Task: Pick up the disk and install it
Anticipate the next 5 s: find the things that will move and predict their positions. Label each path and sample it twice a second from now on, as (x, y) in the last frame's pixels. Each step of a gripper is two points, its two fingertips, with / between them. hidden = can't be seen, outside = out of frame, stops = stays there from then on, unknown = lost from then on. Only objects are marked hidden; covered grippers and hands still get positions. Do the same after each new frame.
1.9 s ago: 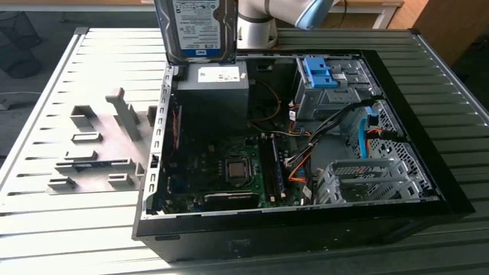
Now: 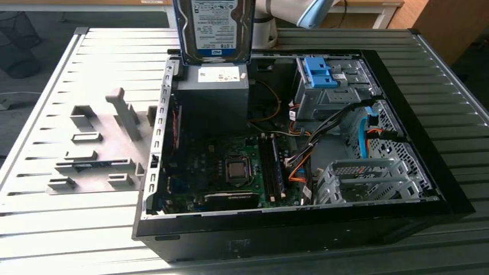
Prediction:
hard disk in blue caddy: (215, 20) (215, 21) (215, 21) (215, 22) (217, 23) (222, 24) (228, 24) (230, 24) stops

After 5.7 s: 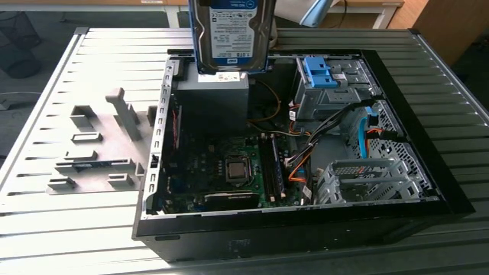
hard disk in blue caddy: (232, 29) (238, 30) (242, 30) (244, 30) (244, 30) (244, 32) (245, 37) (246, 41) (247, 45) (248, 49) (248, 53)
black two-finger gripper: (206, 6)/(206, 0) (212, 6)/(212, 0) (217, 6)/(217, 0) (219, 7)/(219, 0) (219, 7)/(219, 0) (220, 9)/(220, 2) (220, 14)/(220, 6) (221, 19)/(221, 11) (222, 23)/(222, 15) (222, 27)/(222, 18) (223, 31)/(223, 22)

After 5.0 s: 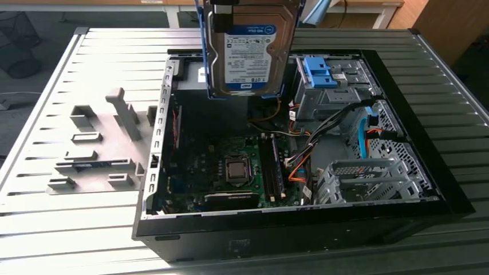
hard disk in blue caddy: (248, 53) (256, 53) (261, 57) (262, 63) (273, 65) (285, 67) (289, 72) (291, 81) (299, 86) (309, 90) (315, 94)
black two-finger gripper: (223, 31)/(223, 22) (232, 32)/(231, 23) (236, 36)/(235, 27) (237, 43)/(236, 34) (249, 46)/(248, 37) (262, 48)/(260, 39) (266, 54)/(264, 44) (268, 64)/(266, 54) (277, 69)/(275, 59) (287, 73)/(285, 63) (294, 79)/(291, 68)

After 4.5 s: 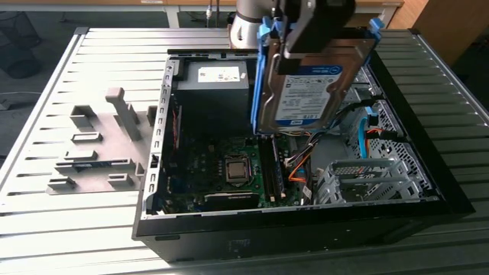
hard disk in blue caddy: (309, 90) (315, 94) (321, 99) (326, 105) (340, 108) (347, 110) (350, 114) (354, 115) (357, 116) (361, 116) (365, 117)
black two-finger gripper: (287, 73)/(285, 63) (294, 79)/(291, 68) (300, 85)/(297, 74) (306, 92)/(303, 81) (322, 95)/(318, 84) (330, 99)/(326, 87) (332, 103)/(329, 92) (337, 104)/(333, 93) (341, 105)/(337, 93) (345, 106)/(341, 94) (349, 107)/(345, 95)

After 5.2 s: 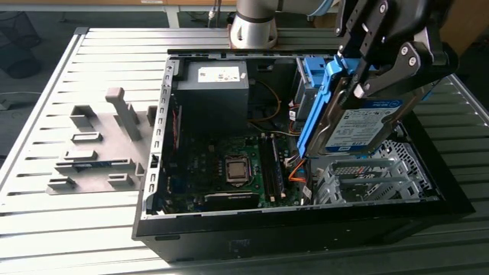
hard disk in blue caddy: (366, 118) (374, 121) (383, 123) (391, 126) (397, 129) (401, 132) (405, 133) (406, 136) (405, 139) (404, 142) (402, 144)
black two-finger gripper: (351, 107)/(346, 95) (361, 110)/(356, 99) (370, 114)/(365, 102) (380, 117)/(375, 106) (388, 120)/(382, 109) (392, 124)/(387, 113) (396, 125)/(391, 114) (397, 128)/(392, 117) (396, 132)/(391, 120) (395, 135)/(389, 123) (393, 137)/(388, 126)

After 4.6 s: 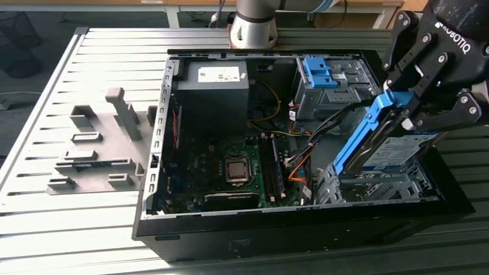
hard disk in blue caddy: (403, 142) (402, 144) (401, 146) (400, 147) (391, 157) (373, 175) (359, 186) stops
black two-finger gripper: (394, 135)/(389, 124) (393, 138)/(387, 126) (392, 140)/(386, 128) (390, 141)/(385, 130) (391, 143)/(380, 125) (390, 146)/(377, 123) (385, 147)/(375, 129) (378, 146)/(372, 137) (374, 146)/(371, 140) (371, 148)/(369, 142) (371, 149)/(368, 144)

